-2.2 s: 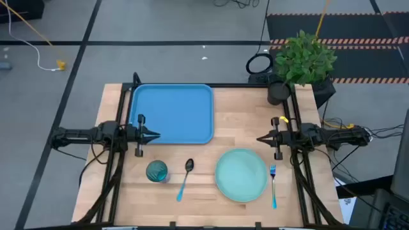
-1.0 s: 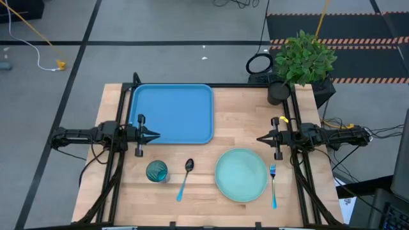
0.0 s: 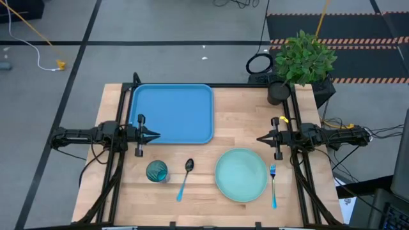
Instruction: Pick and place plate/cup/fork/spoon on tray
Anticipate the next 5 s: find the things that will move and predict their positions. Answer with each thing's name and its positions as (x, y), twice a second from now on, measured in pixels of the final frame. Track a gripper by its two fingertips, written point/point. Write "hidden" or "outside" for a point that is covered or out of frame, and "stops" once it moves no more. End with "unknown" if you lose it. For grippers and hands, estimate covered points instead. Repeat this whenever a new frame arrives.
robot's left gripper: (160, 135)/(160, 137) (160, 135)/(160, 137) (160, 135)/(160, 137) (160, 134)/(160, 136) (150, 130)/(150, 131) (165, 147)/(164, 149) (166, 167)/(166, 169) (153, 176)/(152, 178) (153, 177)/(151, 185) (153, 175)/(151, 181) (155, 176)/(155, 177)
robot's right gripper: (257, 140)/(257, 140) (257, 140)/(257, 140) (257, 140)/(257, 140) (257, 140)/(257, 140) (257, 140)/(257, 140) (259, 137)/(259, 137) (259, 136)/(259, 136) (261, 121)/(261, 121) (263, 118)/(263, 118) stops

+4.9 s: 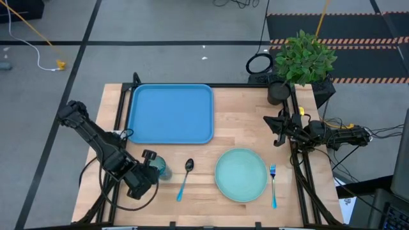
teal translucent cup: (160, 168) (155, 140) (149, 105) hidden hidden (142, 88) (140, 87) (139, 87) (138, 86) hidden (138, 86)
robot's left gripper: (154, 176)/(154, 177) (151, 152)/(151, 152) (147, 114)/(147, 115) (142, 90)/(142, 90) (143, 86)/(143, 87) (144, 87)/(144, 87) (142, 87)/(143, 87) (141, 85)/(144, 88) (138, 81)/(142, 85) (148, 86)/(152, 90) (168, 121)/(169, 128)
robot's right gripper: (263, 119)/(263, 119) (263, 118)/(263, 118) (263, 119)/(263, 119) (264, 118)/(264, 118) (264, 118)/(264, 118) (262, 121)/(262, 121) (262, 122)/(262, 122) (262, 122)/(262, 122) (262, 122)/(262, 122) (261, 122)/(261, 122) (253, 133)/(253, 133)

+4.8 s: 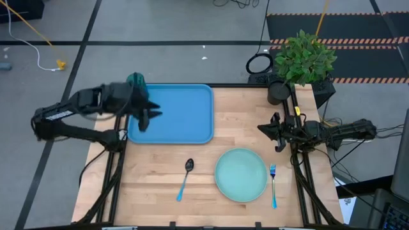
mint green plate: (241, 175) (241, 175) (241, 175) (241, 175) (242, 175) (242, 176) (237, 179) (221, 163) (199, 138) (178, 112) (167, 111)
robot's left gripper: (161, 107)/(163, 113) (180, 146)/(181, 154) (188, 164)/(188, 173) (190, 165)/(191, 173) (191, 166)/(191, 174) (194, 168)/(195, 176) (194, 168)/(195, 176) (189, 167)/(190, 176) (172, 151)/(175, 159) (168, 153)/(169, 161) (168, 150)/(170, 158)
robot's right gripper: (259, 126)/(259, 126) (242, 155)/(242, 155) (246, 198)/(246, 198) (252, 208)/(252, 204) (252, 203)/(251, 197) (252, 203)/(252, 202) (248, 208)/(248, 208) (229, 184)/(229, 184) (200, 148)/(200, 148) (181, 133)/(181, 133) (171, 132)/(171, 132)

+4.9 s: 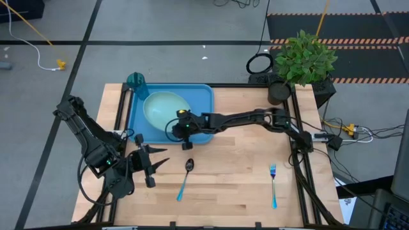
robot's right gripper: (173, 132)/(173, 132) (172, 130)/(172, 130) (171, 131)/(171, 131) (172, 131)/(171, 129) (171, 133)/(171, 128) (190, 144)/(192, 139) (222, 170)/(225, 165) (257, 179)/(260, 175) (272, 182)/(276, 179) (270, 186)/(276, 182) (271, 184)/(272, 183)

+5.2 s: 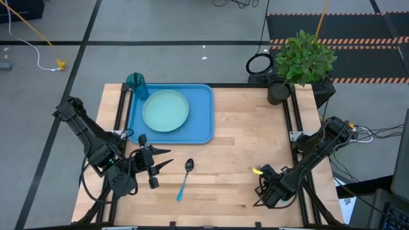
iridescent blue fork: hidden (240, 176) (208, 157) (197, 124) (195, 109) (193, 110) (197, 110) stops
robot's left gripper: (172, 151)/(174, 159) (172, 153)/(174, 162) (173, 156)/(175, 164) (174, 157)/(176, 165) (176, 155)/(178, 163) (178, 151)/(180, 159) (178, 151)/(180, 159) (179, 151)/(181, 159) (179, 152)/(181, 160) (179, 154)/(181, 162) (178, 155)/(180, 164)
robot's right gripper: (268, 182)/(268, 182) (237, 172)/(237, 172) (205, 151)/(205, 151) (198, 121)/(198, 121) (195, 105)/(195, 105) (193, 107)/(193, 107) (196, 108)/(196, 108) (195, 108)/(196, 108) (195, 108)/(197, 108) (194, 106)/(196, 106) (194, 112)/(194, 110)

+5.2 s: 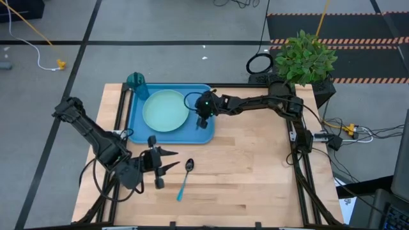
robot's left gripper: (179, 153)/(180, 161) (179, 148)/(181, 156) (180, 147)/(182, 154) (180, 146)/(182, 154) (180, 146)/(182, 154) (180, 146)/(183, 154) (180, 146)/(183, 154) (180, 146)/(183, 154) (180, 146)/(183, 154) (180, 146)/(183, 154) (187, 158)/(189, 166)
robot's right gripper: (196, 111)/(196, 111) (201, 108)/(201, 108) (200, 118)/(200, 118) (196, 126)/(196, 126) (194, 130)/(194, 129) (195, 127)/(195, 127) (195, 126)/(195, 126) (194, 126)/(194, 125) (194, 125)/(194, 124) (194, 125)/(195, 125) (209, 129)/(210, 128)

